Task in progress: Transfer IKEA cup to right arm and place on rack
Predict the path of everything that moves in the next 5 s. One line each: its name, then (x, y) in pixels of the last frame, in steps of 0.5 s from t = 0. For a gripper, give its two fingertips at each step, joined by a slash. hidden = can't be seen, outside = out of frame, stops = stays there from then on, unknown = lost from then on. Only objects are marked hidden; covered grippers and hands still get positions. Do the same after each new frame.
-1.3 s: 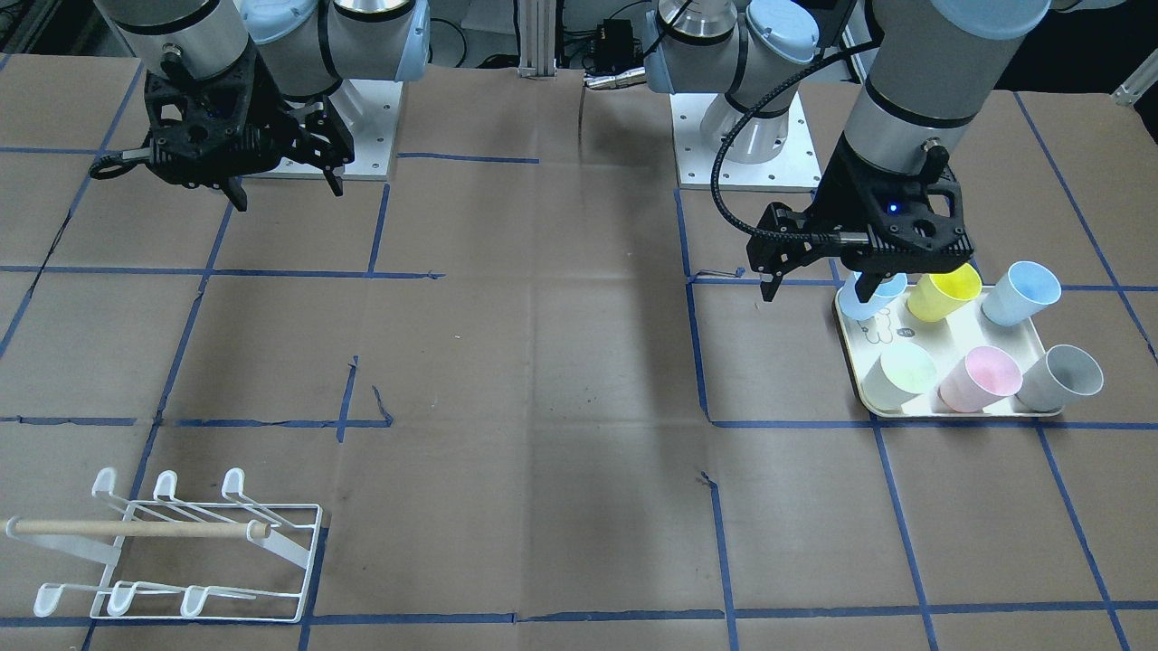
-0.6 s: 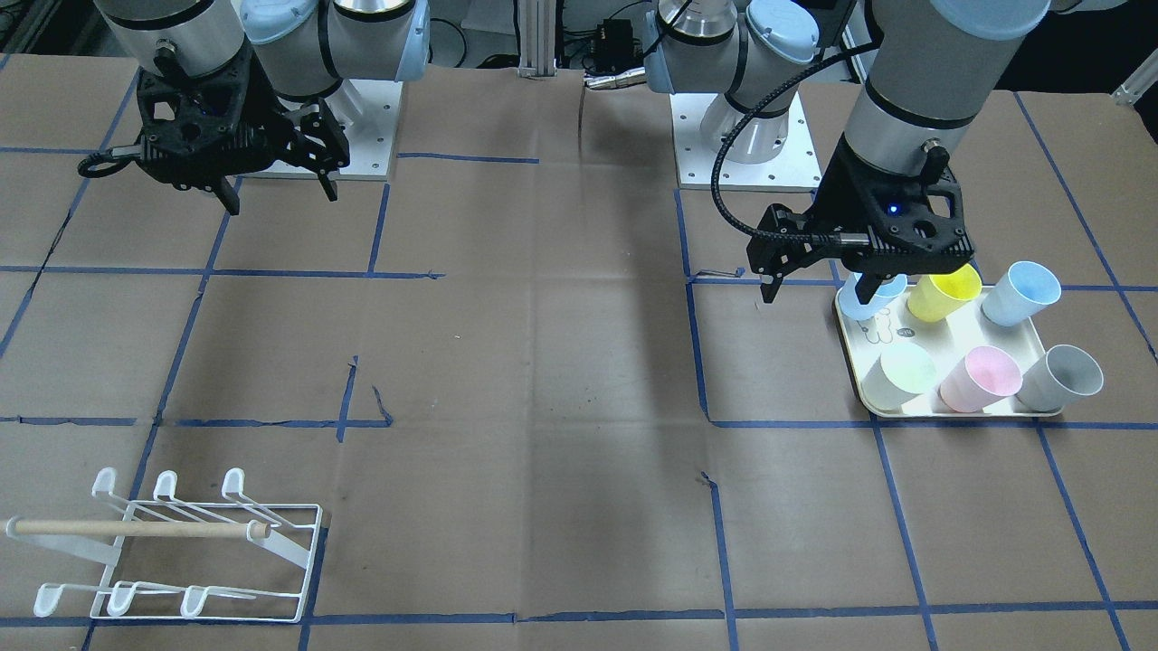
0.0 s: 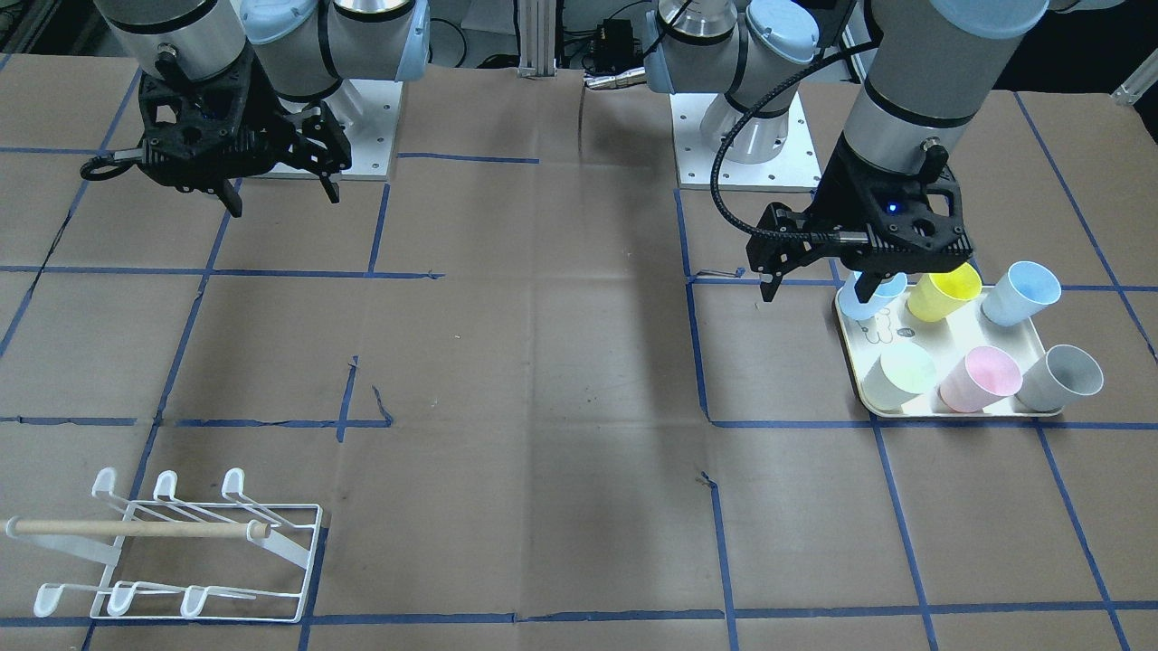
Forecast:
pale greenish-white cup: (899, 376) (899, 376) (899, 376) (899, 376) (899, 376) (899, 376) (900, 376) (907, 378) (915, 380) (922, 381) (956, 355)
robot's left gripper: (856, 297)/(770, 297) (870, 292)/(785, 290) (939, 287)/(860, 286) (981, 295)/(907, 295) (960, 336)/(892, 337) (928, 368)/(865, 368) (909, 364)/(849, 364) (906, 363)/(850, 363) (900, 358)/(884, 358) (910, 361)/(908, 361) (947, 347)/(945, 347)

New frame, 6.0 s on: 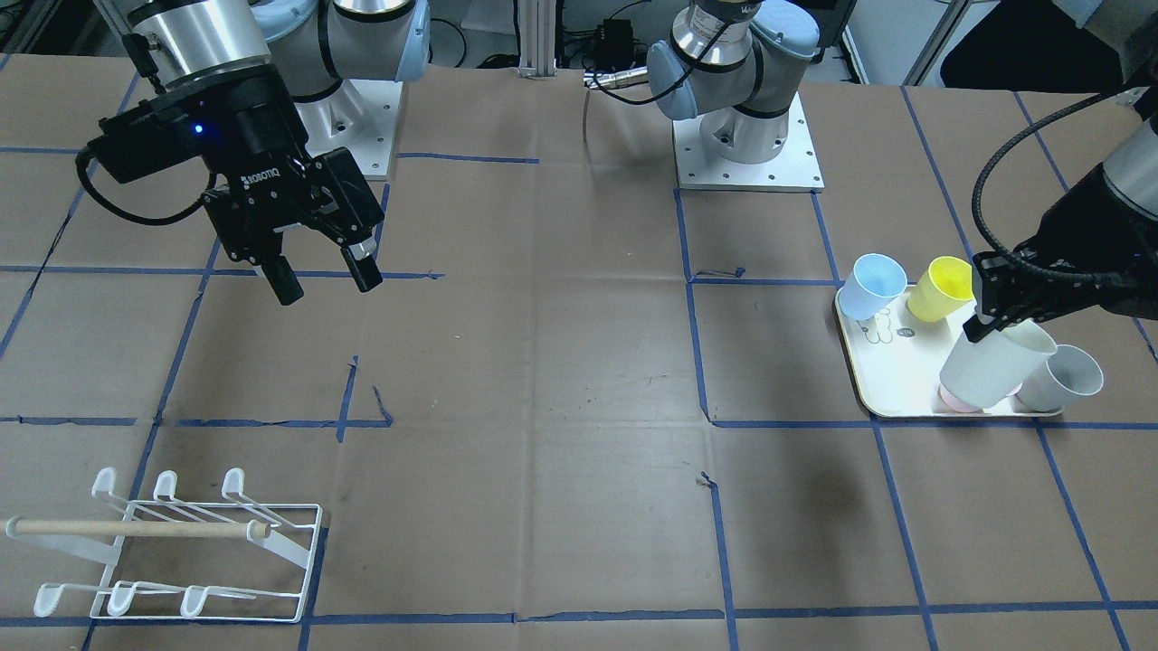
pale greenish-white cup: (995, 365) (948, 408) (901, 451) (827, 451) (742, 436) (657, 420) (624, 414) stops
robot's left gripper: (972, 337)/(969, 337) (967, 409)/(965, 408) (893, 427)/(891, 425) (762, 418)/(760, 416) (655, 408)/(653, 406) (618, 382)/(617, 380) stops
robot's right gripper: (370, 287)/(301, 300) (399, 268)/(378, 286) (397, 275)/(408, 287) (474, 323)/(471, 322) (540, 344)/(527, 340) (574, 376)/(555, 368) (585, 400)/(563, 389) (596, 408)/(573, 396) (623, 421)/(596, 408) (628, 424)/(601, 411) (632, 425)/(609, 415)

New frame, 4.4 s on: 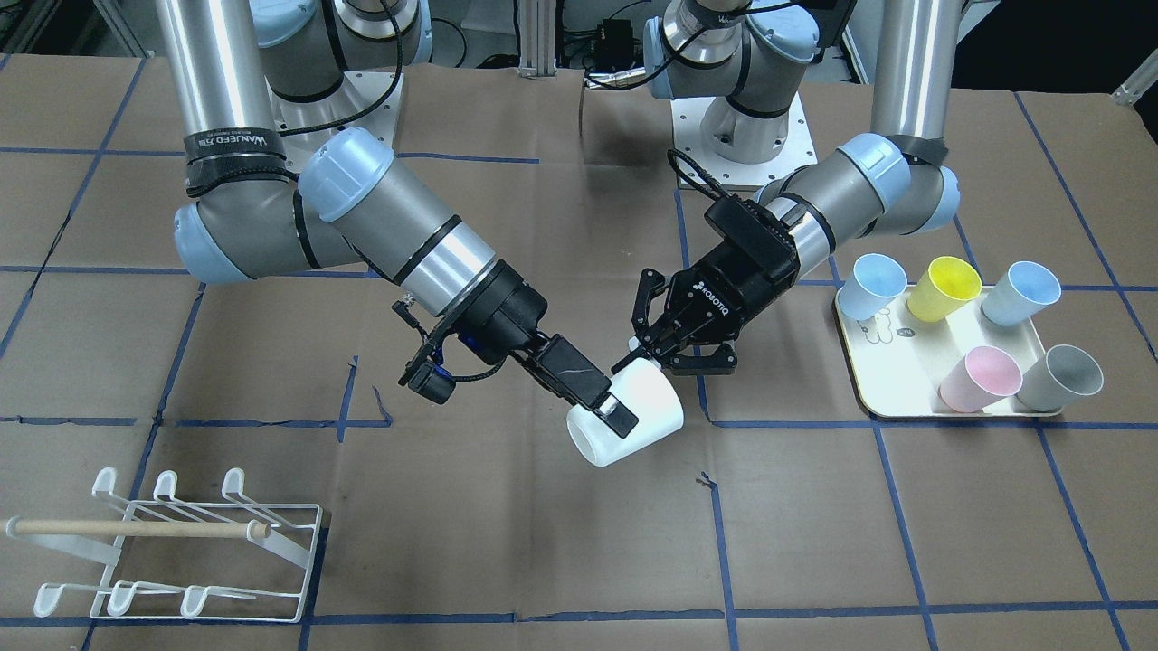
pale greenish-white cup: (624, 414) (626, 413) (627, 412) (587, 436) (531, 469) (455, 506) (292, 564) (178, 606) (162, 613) (171, 610) (181, 608)
robot's left gripper: (617, 380)/(615, 378) (618, 380)/(616, 378) (620, 383)/(616, 378) (637, 401)/(605, 364) (686, 403)/(622, 335) (791, 386)/(715, 320) (863, 448)/(777, 390) (941, 527)/(845, 497) (894, 477)/(809, 472) (874, 323)/(795, 327) (864, 232)/(784, 237)
robot's right gripper: (627, 423)/(600, 410) (632, 425)/(609, 415) (632, 425)/(609, 414) (629, 427)/(607, 416) (584, 454)/(565, 442) (471, 516)/(443, 516) (327, 571)/(256, 587) (199, 605)/(116, 620) (186, 624)/(107, 637) (192, 614)/(119, 625) (216, 602)/(129, 615)

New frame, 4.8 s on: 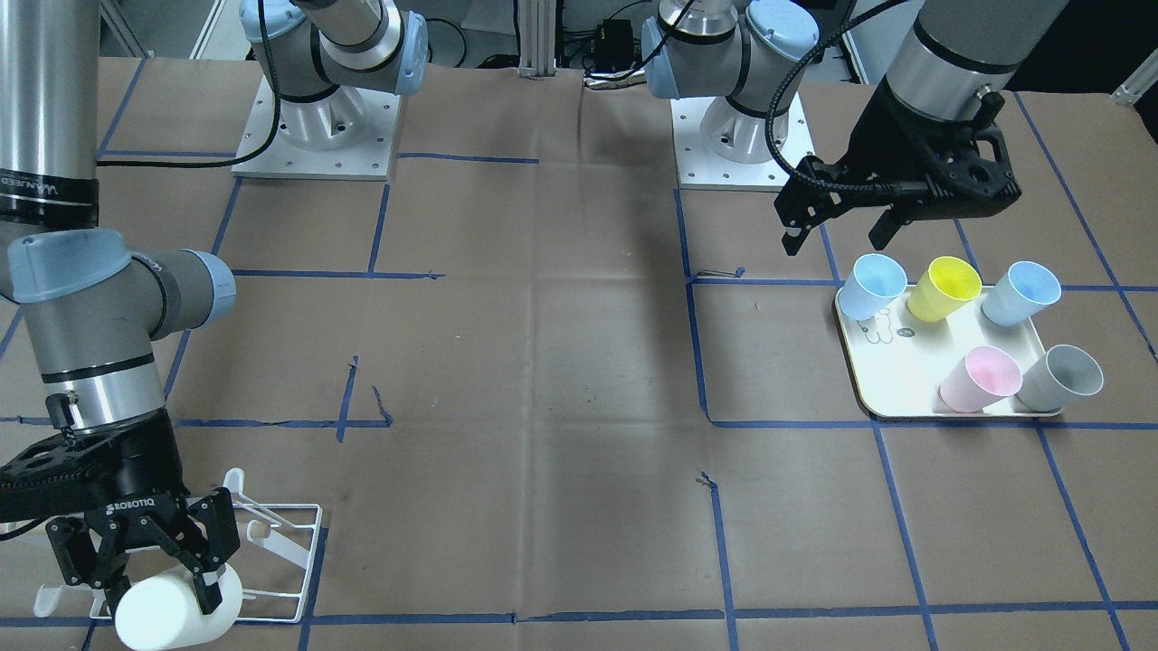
pale greenish-white cup: (177, 608) (187, 608) (196, 609) (205, 609) stops
light blue cup: (872, 286) (872, 286) (872, 286) (872, 286) (872, 286) (872, 286) (872, 286) (872, 286) (871, 287) (895, 285) (929, 296)
robot's left gripper: (869, 246)/(790, 251) (859, 221)/(776, 227) (878, 207)/(799, 210) (930, 196)/(859, 196) (929, 219)/(865, 217) (903, 274)/(845, 272) (888, 277)/(833, 275) (878, 275)/(830, 273) (850, 274)/(844, 274) (870, 269)/(868, 269) (924, 261)/(921, 261)
robot's right gripper: (206, 609)/(132, 620) (209, 603)/(113, 618) (177, 595)/(70, 612) (277, 550)/(191, 562) (417, 510)/(355, 513) (448, 499)/(392, 499) (453, 496)/(398, 498) stops

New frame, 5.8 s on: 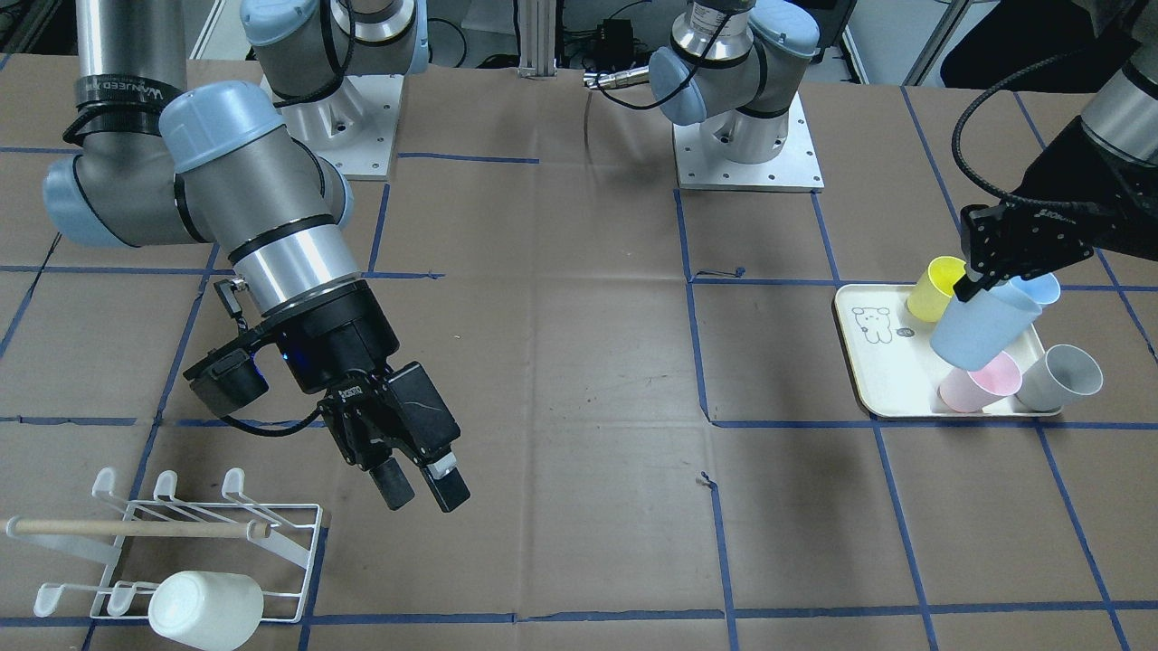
light blue cup: (984, 325) (961, 398) (938, 470) (853, 490) (746, 490) (685, 477) (655, 465) stops
robot's left gripper: (961, 298)/(959, 297) (955, 385)/(952, 384) (924, 435)/(921, 432) (819, 439)/(816, 437) (726, 447)/(723, 444) (661, 426)/(659, 423) (650, 422)/(648, 419) stops
robot's right gripper: (453, 500)/(405, 499) (451, 501)/(403, 501) (448, 502)/(400, 501) (448, 496)/(405, 495) (466, 476)/(451, 469) (494, 433)/(492, 435) (505, 430)/(500, 430) (551, 416)/(536, 418) (589, 420)/(567, 420) (636, 438)/(608, 438) (651, 455)/(621, 454)

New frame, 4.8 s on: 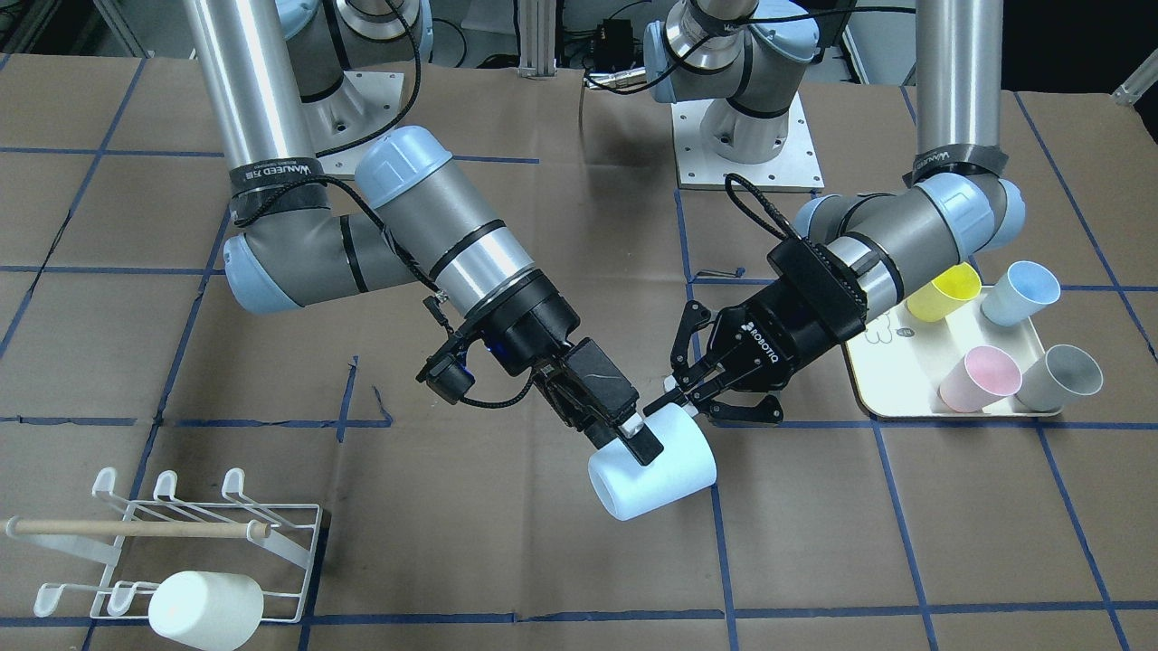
light blue cup: (651, 463) (651, 463) (652, 463) (653, 463) (652, 465) (649, 467) (594, 481) (506, 503) (415, 524) (280, 542) (144, 560)
robot's left gripper: (648, 421)/(646, 418) (647, 420)/(645, 417) (647, 420)/(645, 417) (650, 421)/(647, 418) (662, 436)/(641, 406) (686, 450)/(637, 382) (765, 454)/(696, 373) (833, 475)/(752, 391) (931, 542)/(828, 468) (990, 575)/(881, 546) (952, 476)/(859, 467)
robot's right gripper: (648, 452)/(618, 450) (651, 459)/(621, 456) (654, 464)/(630, 462) (656, 462)/(632, 460) (656, 462)/(632, 460) (656, 463)/(632, 461) (614, 490)/(595, 485) (516, 524)/(500, 523) (427, 514)/(387, 525) (250, 508)/(182, 530) (41, 533)/outside

